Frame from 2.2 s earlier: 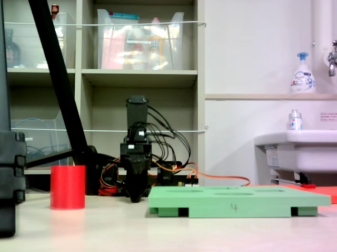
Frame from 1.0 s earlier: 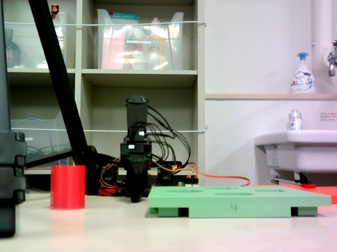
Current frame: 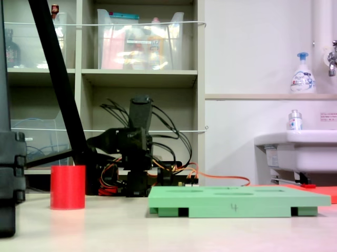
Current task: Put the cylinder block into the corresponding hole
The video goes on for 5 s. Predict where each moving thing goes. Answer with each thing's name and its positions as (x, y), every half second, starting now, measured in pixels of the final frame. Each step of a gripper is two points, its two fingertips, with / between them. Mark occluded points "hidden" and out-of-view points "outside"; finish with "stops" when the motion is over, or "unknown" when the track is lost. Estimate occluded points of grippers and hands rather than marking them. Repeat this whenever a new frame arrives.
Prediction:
red cylinder block: (68, 187) (68, 187) (68, 187) (68, 187) (68, 187) (67, 187) (63, 187) (62, 185) (70, 172) (92, 147) (139, 133)
black robot gripper: (87, 142)/(87, 140) (88, 163)/(88, 161) (98, 172)/(92, 170) (85, 171)/(77, 169) (74, 173)/(65, 171) (69, 177)/(60, 174) (67, 179)/(58, 176) (68, 178)/(57, 176) (78, 165)/(62, 164) (105, 139)/(78, 141) (158, 127)/(120, 129)

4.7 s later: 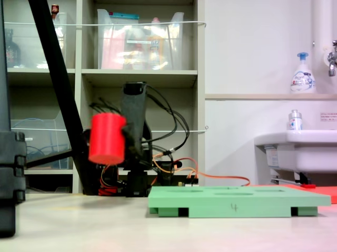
red cylinder block: (107, 139) (161, 129) (196, 139) (213, 149) (219, 159) (224, 169) (230, 171) (231, 176) (232, 181) (233, 185) (233, 187)
black robot gripper: (123, 129)/(90, 134) (182, 126)/(140, 125) (218, 134)/(178, 135) (236, 143)/(197, 144) (242, 152)/(202, 153) (247, 161)/(208, 162) (253, 163)/(213, 163) (255, 167)/(215, 167) (256, 173)/(216, 173) stops

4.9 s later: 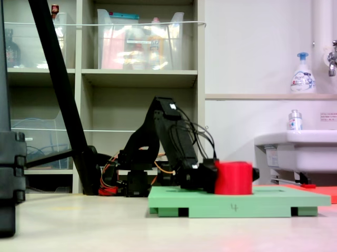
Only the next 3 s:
black robot gripper: (258, 173)/(216, 173) (256, 174)/(214, 174) (215, 165)/(187, 165) (173, 157)/(160, 157) (147, 174)/(141, 174) (134, 202)/(131, 202) (135, 202)/(132, 202)

